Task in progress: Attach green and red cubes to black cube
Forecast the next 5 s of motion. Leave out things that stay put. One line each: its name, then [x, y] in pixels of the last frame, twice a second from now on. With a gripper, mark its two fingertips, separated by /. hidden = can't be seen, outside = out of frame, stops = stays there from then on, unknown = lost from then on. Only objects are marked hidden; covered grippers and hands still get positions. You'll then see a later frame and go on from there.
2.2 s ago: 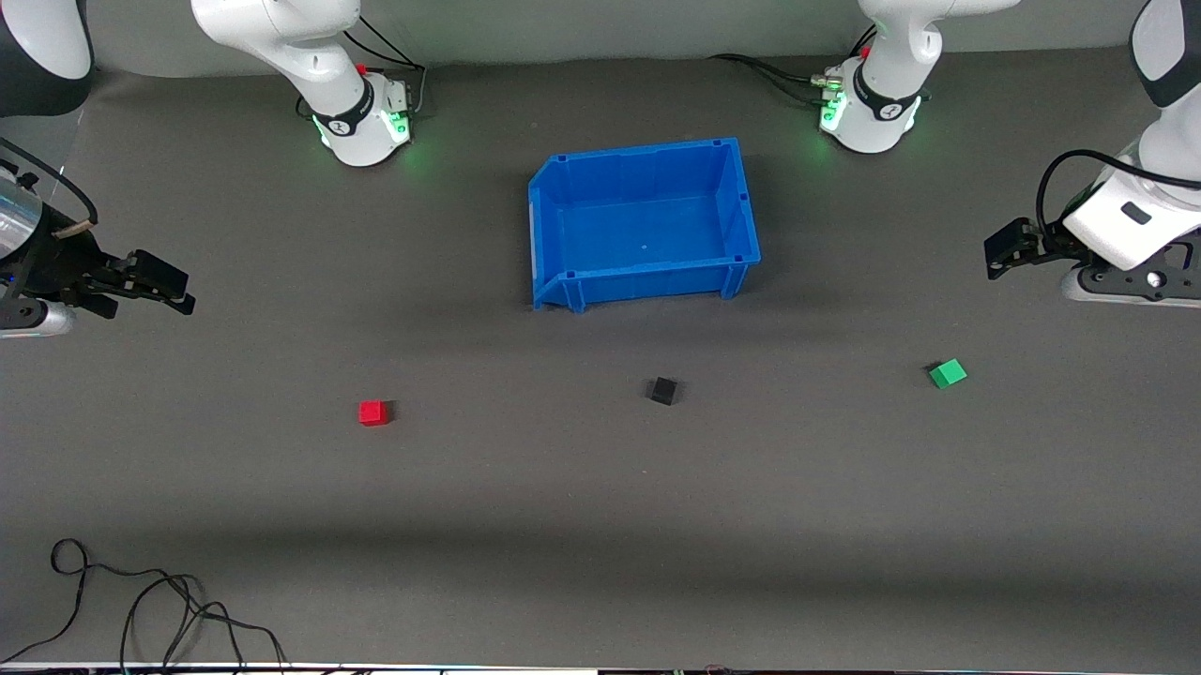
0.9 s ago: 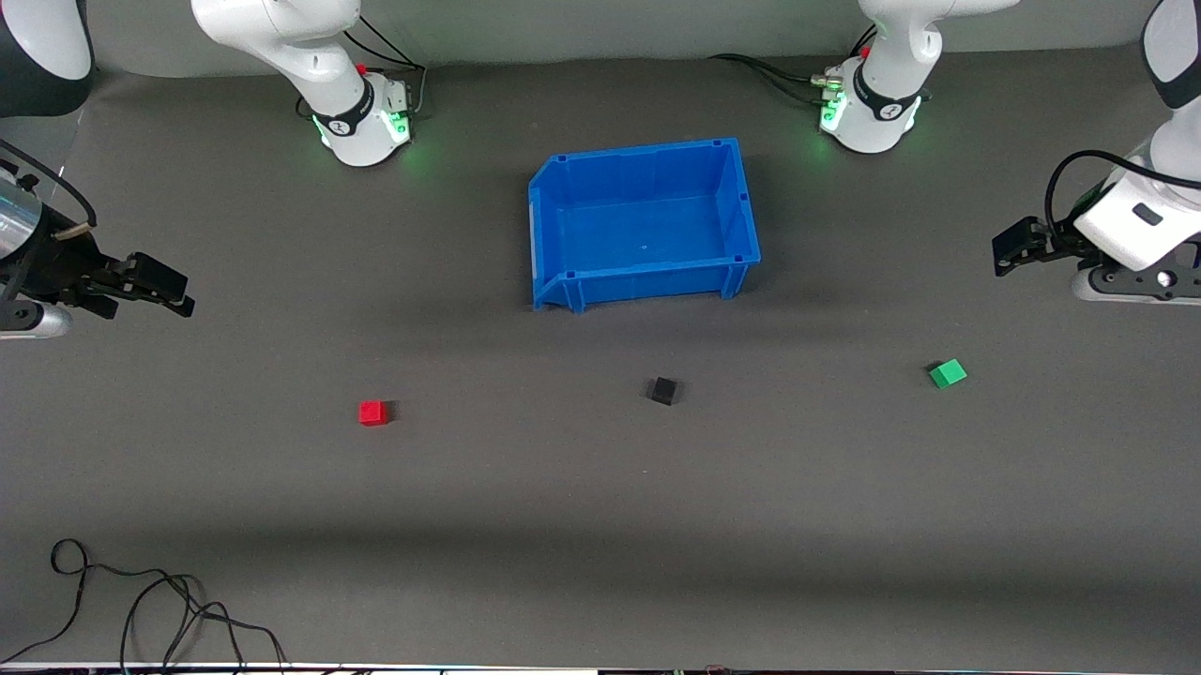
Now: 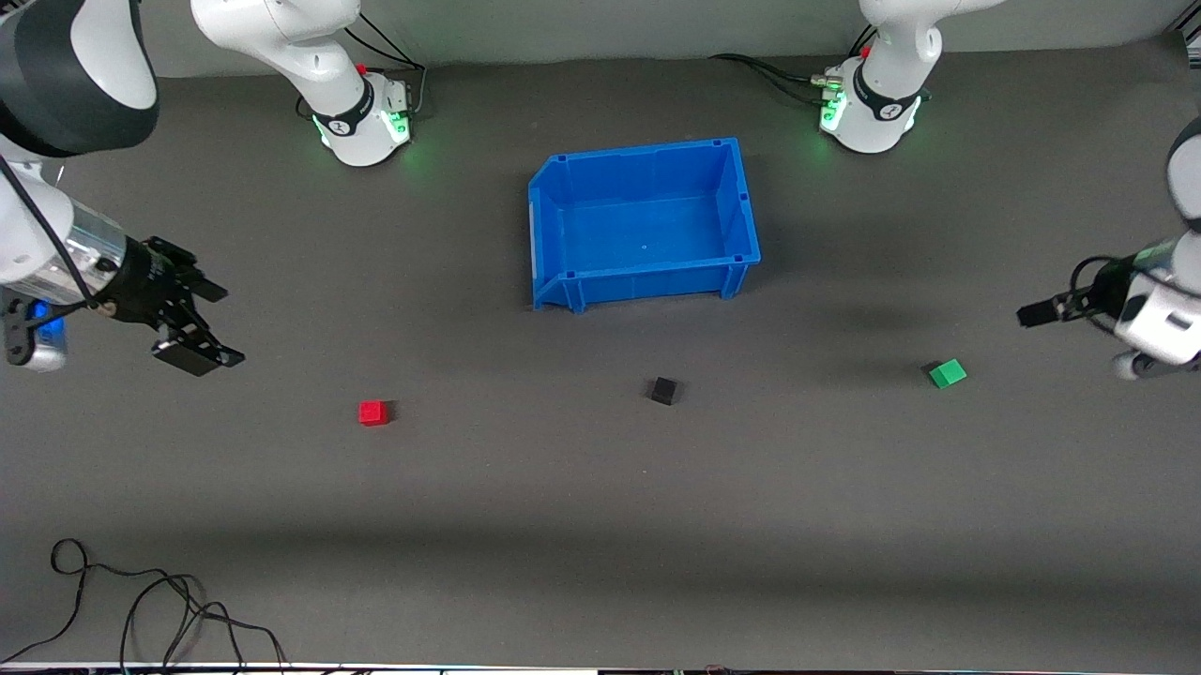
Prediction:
red cube: [373, 412] [373, 412] [373, 412] [373, 412] [373, 412] [373, 415] [373, 419] [381, 423] [405, 417] [426, 409] [428, 409]
green cube: [948, 373] [948, 373] [948, 373] [948, 373] [948, 373] [946, 373] [943, 373] [917, 377] [842, 383] [766, 389] [721, 397]
robot's left gripper: [1020, 321]/[1078, 306] [964, 372]/[1013, 352] [939, 387]/[984, 366] [932, 396]/[976, 375] [923, 396]/[965, 376] [936, 392]/[957, 382] [938, 391]/[955, 383] [923, 395]/[938, 384] [839, 400]/[848, 384] [759, 405]/[765, 386] [727, 417]/[731, 397]
robot's right gripper: [224, 300]/[239, 359] [277, 317]/[282, 377] [334, 348]/[332, 399] [356, 383]/[352, 429] [366, 394]/[363, 440] [372, 408]/[371, 429] [371, 412]/[370, 431] [380, 415]/[379, 435] [392, 412]/[391, 433] [430, 400]/[429, 422] [426, 401]/[425, 423]

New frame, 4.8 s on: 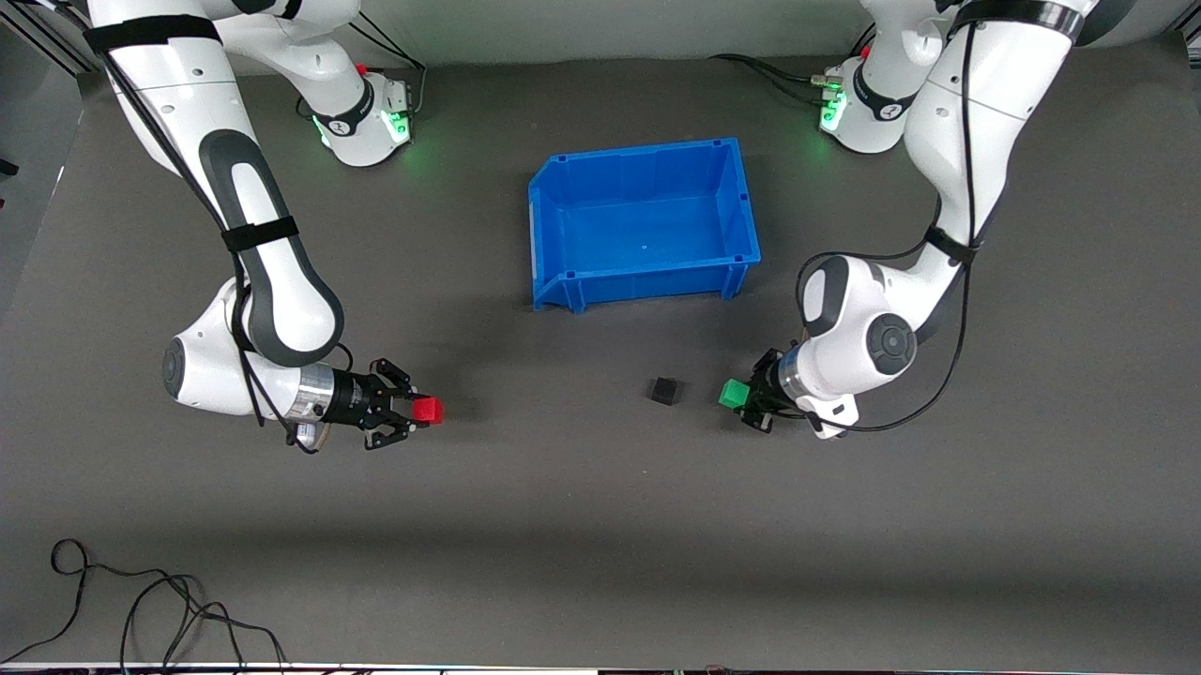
red cube: [426, 409] [432, 409] [478, 409] [558, 421] [599, 413] [617, 401] [625, 393] [630, 389] stops
green cube: [734, 394] [700, 403] [692, 401] [689, 401] [680, 398] stops
robot's left gripper: [737, 412]/[741, 392] [704, 420]/[707, 400] [696, 418]/[700, 399] [695, 418]/[698, 399] [682, 414]/[685, 395] stops
robot's right gripper: [426, 401]/[425, 423] [430, 401]/[430, 423] [477, 401]/[477, 423] [557, 412]/[557, 434] [604, 406]/[601, 427] [620, 392]/[617, 413] [632, 376]/[628, 396] [635, 374]/[630, 394] [633, 380]/[628, 399] [634, 374]/[625, 406] [631, 374]/[618, 420]

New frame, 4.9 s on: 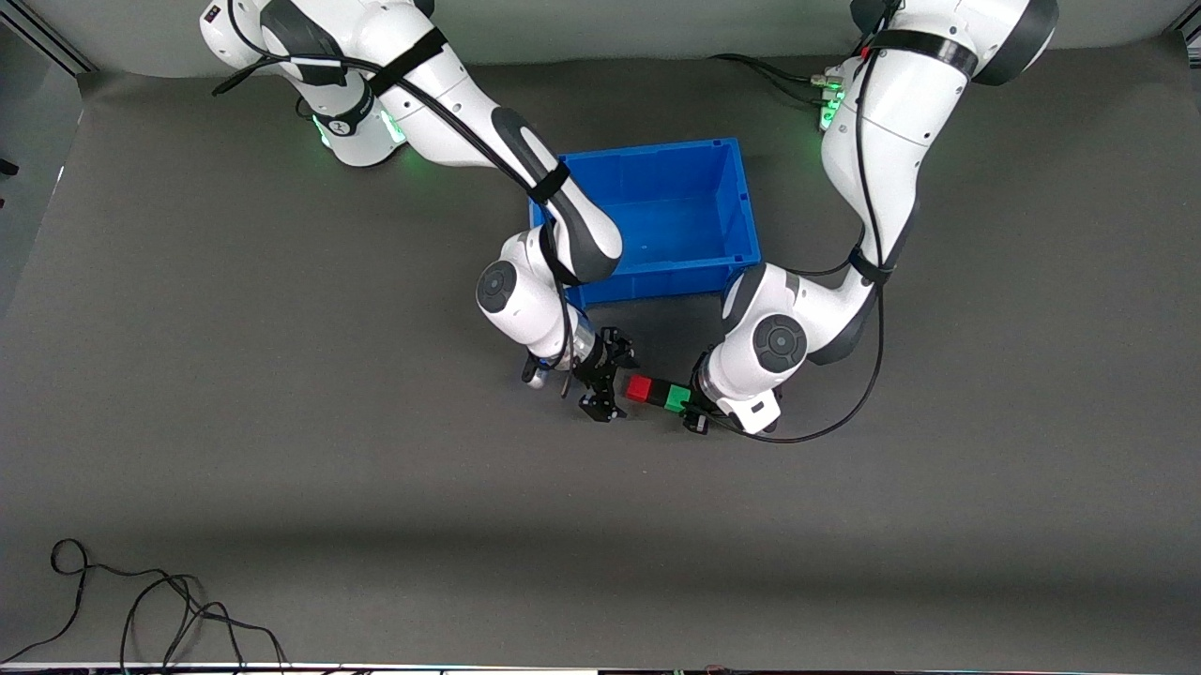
robot's left gripper: [682, 414]/[685, 395] [681, 419]/[686, 387] [688, 424]/[696, 378] [736, 426]/[751, 376] [807, 423]/[834, 372] [880, 360]/[931, 313] [1029, 312]/[1101, 286] [1008, 304]/[1088, 291] [1011, 309]/[1092, 298] [1000, 323]/[1080, 320] [998, 313]/[1077, 311]
robot's right gripper: [634, 370]/[620, 415] [595, 384]/[588, 433] [521, 381]/[528, 435] [379, 369]/[408, 418] [249, 352]/[300, 386] [135, 326]/[202, 340] [92, 317]/[164, 321] stops

